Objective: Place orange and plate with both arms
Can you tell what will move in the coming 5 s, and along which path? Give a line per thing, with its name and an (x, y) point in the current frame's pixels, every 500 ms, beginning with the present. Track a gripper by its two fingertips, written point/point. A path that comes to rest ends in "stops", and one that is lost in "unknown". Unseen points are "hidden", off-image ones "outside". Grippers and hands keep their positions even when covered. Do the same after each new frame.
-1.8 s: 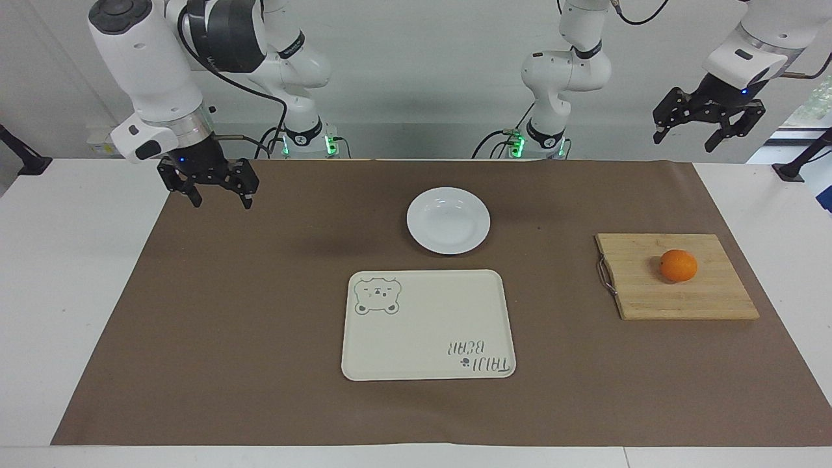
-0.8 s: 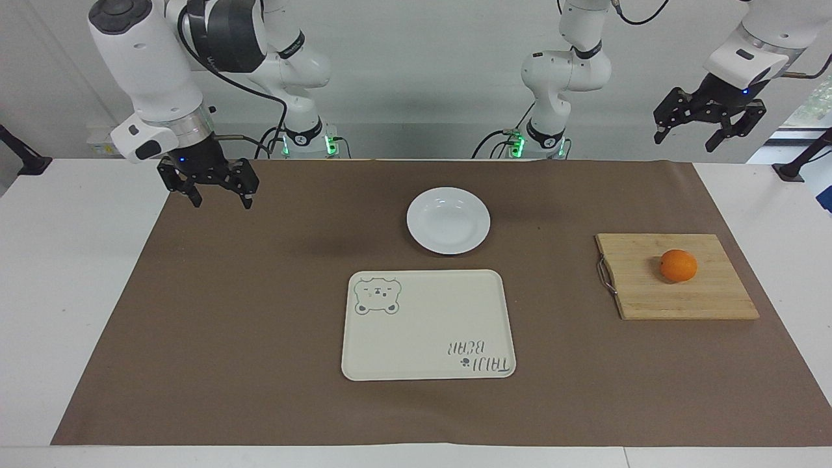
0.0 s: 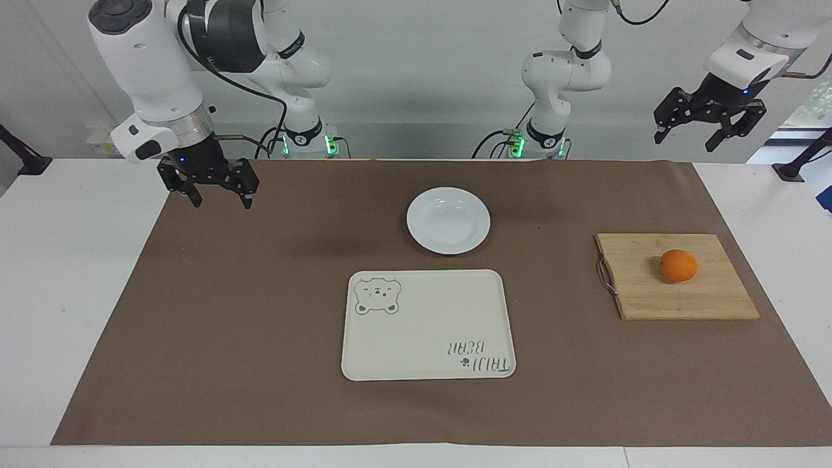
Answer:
orange: (677, 265) (677, 265) (677, 265) (677, 265) (677, 265) (677, 265) (677, 265) (677, 265) (678, 266) (681, 261) (671, 244)
robot's left gripper: (660, 141)/(708, 148) (660, 141)/(708, 148) (659, 141)/(706, 148) (658, 141)/(706, 148) (658, 141)/(706, 148) (663, 159)/(711, 165) (672, 211)/(714, 216) (672, 252)/(710, 254) (664, 263)/(699, 265) (671, 264)/(701, 266) (662, 237)/(694, 242)

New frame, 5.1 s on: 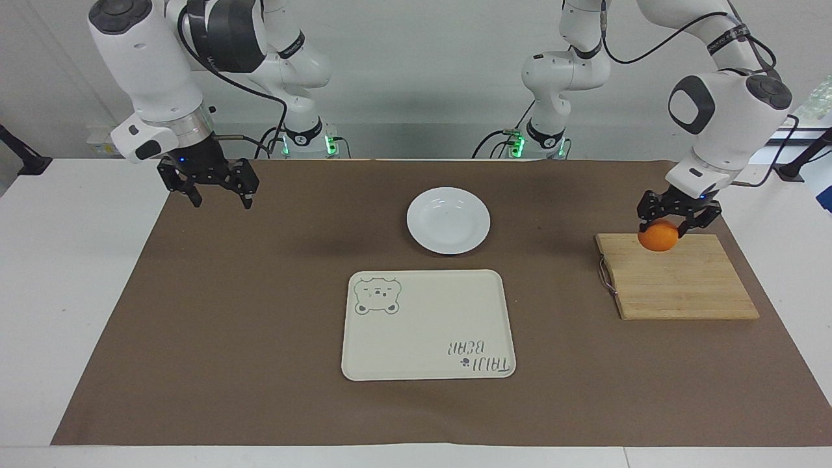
orange: (658, 235) (555, 229) (464, 217) (452, 217) (447, 216) (444, 211) (437, 205) (436, 206) (433, 209) (438, 208) (451, 203)
robot's left gripper: (645, 230)/(677, 235) (544, 224)/(574, 229) (449, 214)/(476, 218) (434, 213)/(460, 217) (432, 212)/(464, 216) (441, 217)/(475, 222) (506, 221)/(545, 228) (604, 200)/(651, 205) (657, 164)/(706, 170) stops
robot's right gripper: (200, 203)/(247, 205) (200, 203)/(247, 205) (200, 203)/(247, 205) (198, 203)/(244, 205) (217, 203)/(261, 204) (251, 229)/(292, 228) (312, 236)/(347, 230) (373, 231)/(401, 220) (394, 227)/(419, 215) (406, 224)/(423, 217) (418, 220)/(428, 217)

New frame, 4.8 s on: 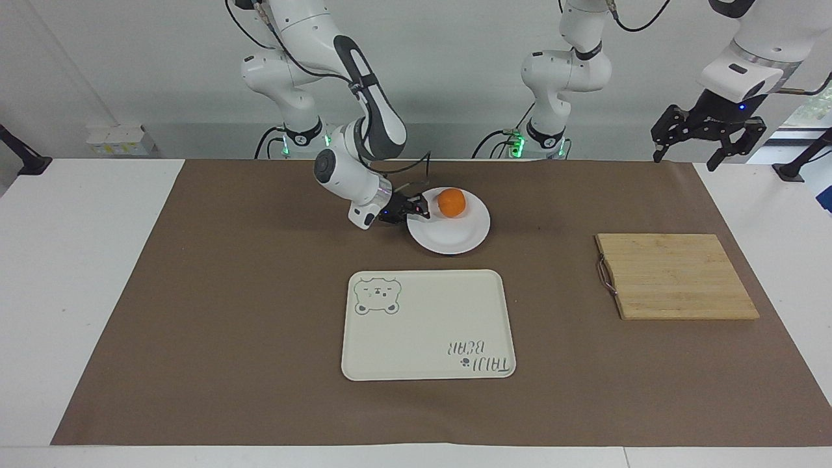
orange: (450, 203) (453, 204) (453, 205) (445, 217) (423, 248) (435, 287) (448, 298) stops
white plate: (449, 220) (450, 220) (449, 222) (442, 236) (428, 269) (428, 306) (438, 320) stops
robot's right gripper: (413, 222)/(427, 216) (421, 219)/(423, 218) (417, 220)/(419, 219) (417, 229)/(419, 228) (394, 262)/(396, 262) (396, 295)/(399, 295) (404, 307)/(406, 307) (399, 310)/(413, 310) (353, 318)/(387, 313) (271, 305)/(314, 299) (209, 252)/(256, 251)

